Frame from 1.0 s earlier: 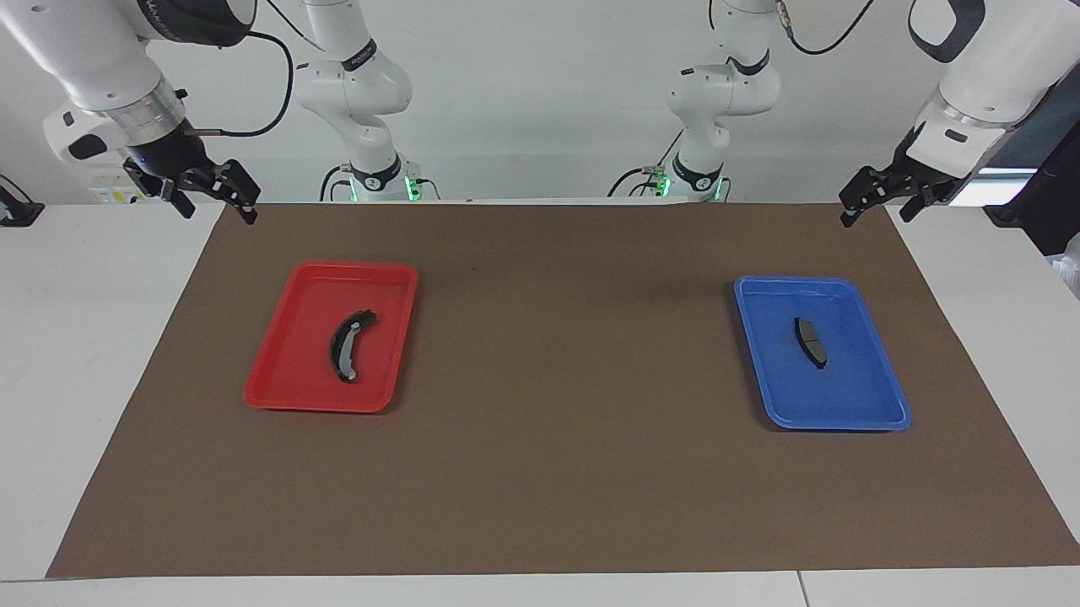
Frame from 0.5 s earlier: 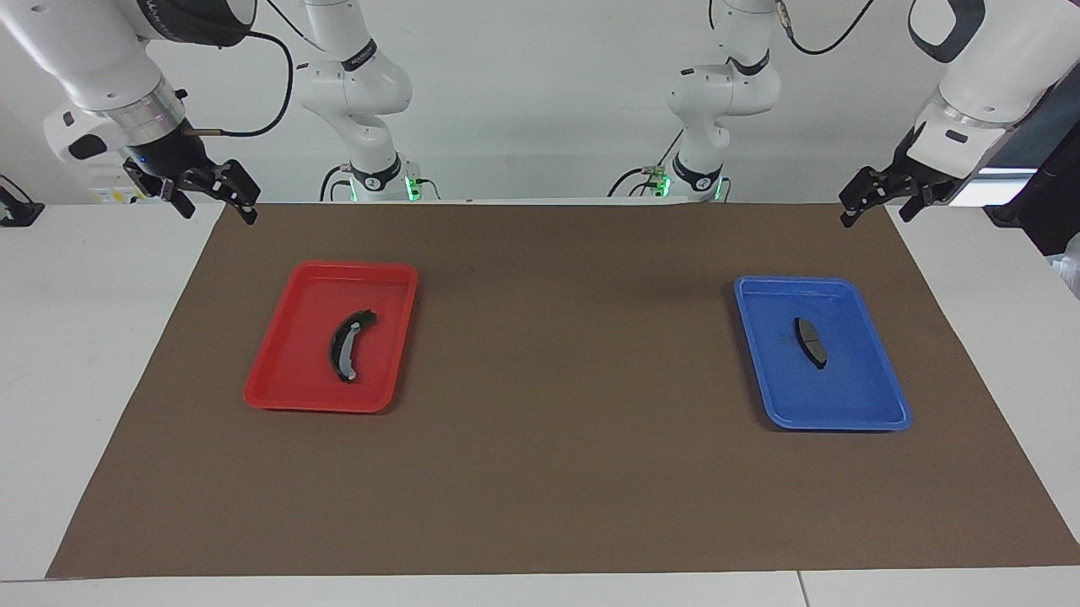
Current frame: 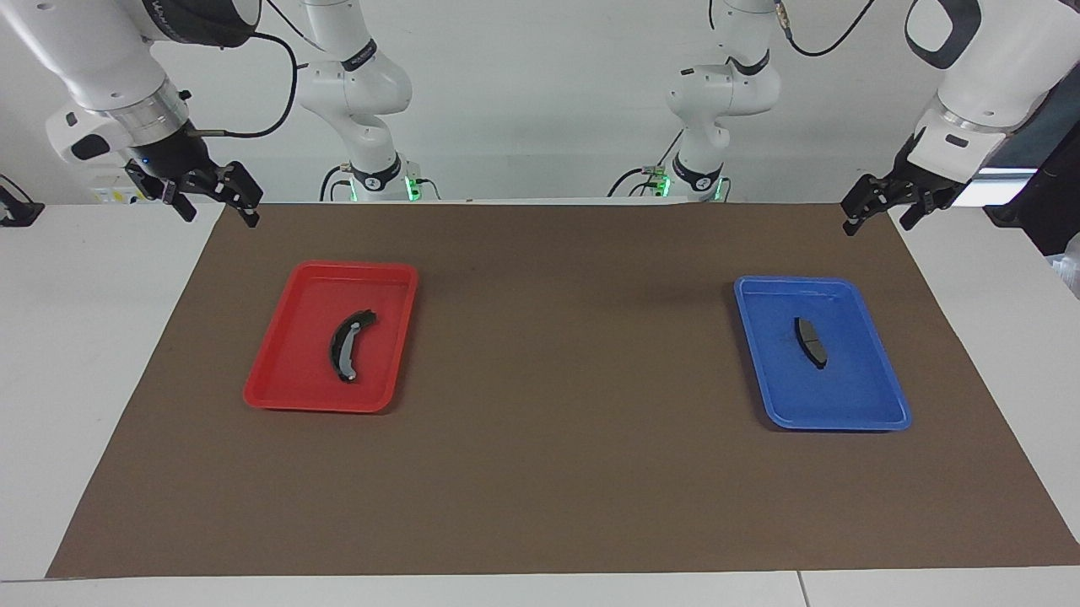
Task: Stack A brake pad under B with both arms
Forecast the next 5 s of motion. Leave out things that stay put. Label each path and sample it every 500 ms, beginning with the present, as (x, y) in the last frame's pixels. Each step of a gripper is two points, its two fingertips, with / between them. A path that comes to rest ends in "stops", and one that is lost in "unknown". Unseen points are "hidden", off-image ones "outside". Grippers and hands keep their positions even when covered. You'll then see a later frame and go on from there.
curved brake shoe with grey rib: (349, 346) (349, 346) (349, 346) (349, 346) (349, 346) (349, 346) (349, 346) (342, 342) (346, 340) (417, 336) (534, 340)
small dark brake pad: (812, 342) (812, 342) (812, 342) (812, 342) (812, 338) (742, 329) (639, 337) (616, 342) (607, 344) stops
robot's left gripper: (856, 229)/(909, 222) (834, 289)/(882, 282) (810, 335)/(851, 329) (798, 345)/(826, 341) (806, 339)/(824, 337) (735, 330)/(756, 329) (631, 339)/(650, 337) (600, 346)/(618, 346) (593, 348)/(631, 346) (696, 332)/(743, 326) (828, 282)/(880, 277)
robot's right gripper: (191, 216)/(250, 222) (224, 248)/(283, 251) (275, 312)/(326, 313) (316, 351)/(363, 350) (322, 354)/(366, 354) (326, 353)/(362, 353) (333, 351)/(356, 351) (330, 347)/(351, 346) (328, 347)/(351, 345) (380, 344)/(403, 341) (519, 339)/(541, 337)

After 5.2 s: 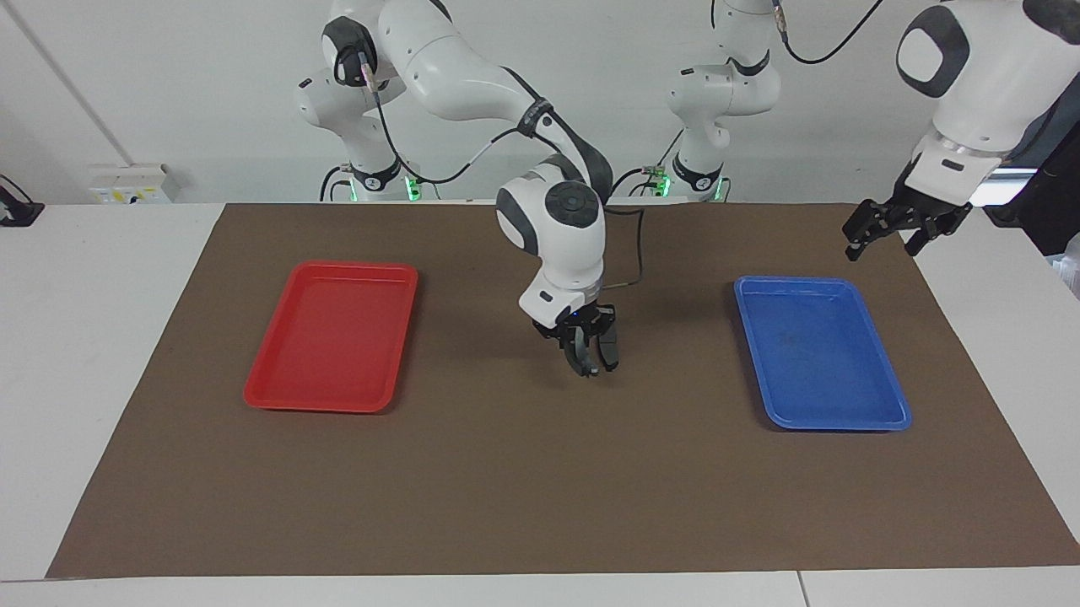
curved brake shoe with grey rib: (584, 344) (603, 340) (606, 343) (608, 341) stops
robot's left gripper: (857, 255)/(912, 250) (858, 244)/(914, 238) (871, 242)/(925, 236) (877, 240)/(933, 236) (875, 240)/(931, 237) (868, 241)/(923, 237) stops
robot's right gripper: (558, 345)/(579, 344) (598, 339)/(618, 338) (588, 351)/(608, 350) (591, 346)/(611, 345) (595, 342)/(615, 340) (584, 342)/(621, 339) (503, 344)/(556, 345) (333, 310)/(391, 314) (191, 242)/(250, 248) (180, 211)/(239, 217) (189, 212)/(246, 218)

